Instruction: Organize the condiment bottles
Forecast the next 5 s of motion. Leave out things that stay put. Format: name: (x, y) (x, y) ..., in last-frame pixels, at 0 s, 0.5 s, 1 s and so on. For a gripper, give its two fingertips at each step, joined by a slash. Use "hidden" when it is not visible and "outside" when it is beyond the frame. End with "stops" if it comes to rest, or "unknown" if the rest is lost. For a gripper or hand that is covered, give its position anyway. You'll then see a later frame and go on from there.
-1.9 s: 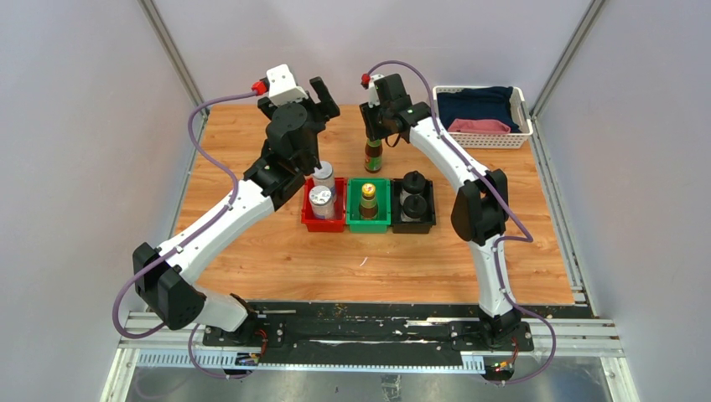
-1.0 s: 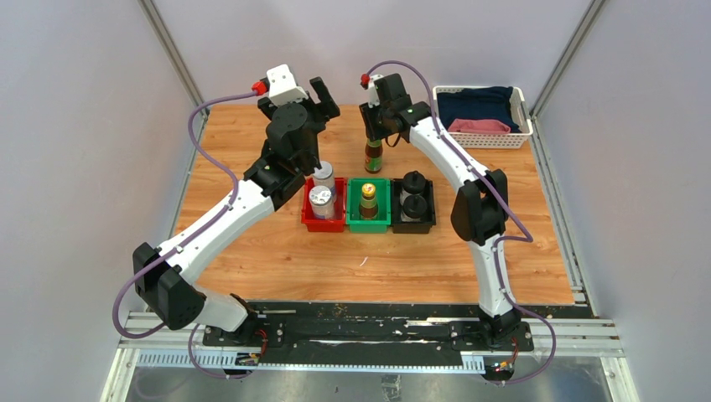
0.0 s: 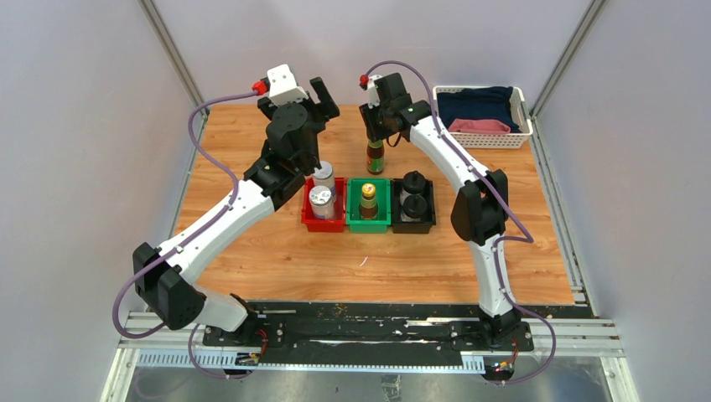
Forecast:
yellow-capped sauce bottle: (375, 155) (374, 155) (372, 151) (371, 145) (371, 148) (369, 155) (367, 160) (368, 164) stops
robot's left gripper: (290, 98)/(323, 86) (289, 98)/(322, 86) (289, 98)/(322, 86) (288, 98)/(321, 86) (285, 97)/(318, 85) (283, 98)/(316, 85) (278, 96)/(311, 82) stops
robot's right gripper: (369, 136)/(378, 132) (368, 136)/(377, 131) (366, 131)/(376, 127) (366, 126)/(376, 121) (366, 128)/(375, 123) (363, 136)/(373, 130) (359, 148)/(369, 141) (363, 159)/(373, 151) stops

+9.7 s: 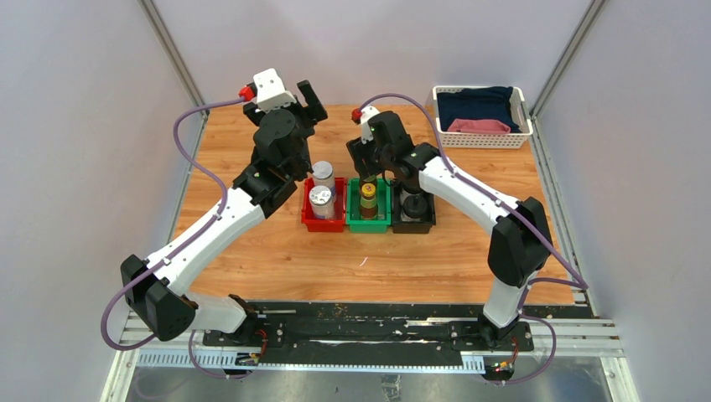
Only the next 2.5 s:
robot's left gripper: (275, 102)/(309, 88) (274, 101)/(308, 88) (277, 78)/(318, 73) (265, 70)/(306, 69) (255, 108)/(288, 106) (255, 130)/(285, 127)
robot's right gripper: (357, 167)/(375, 157) (354, 160)/(375, 148) (360, 140)/(383, 125) (426, 103)/(455, 94) (459, 114)/(489, 109) (460, 126)/(492, 125)

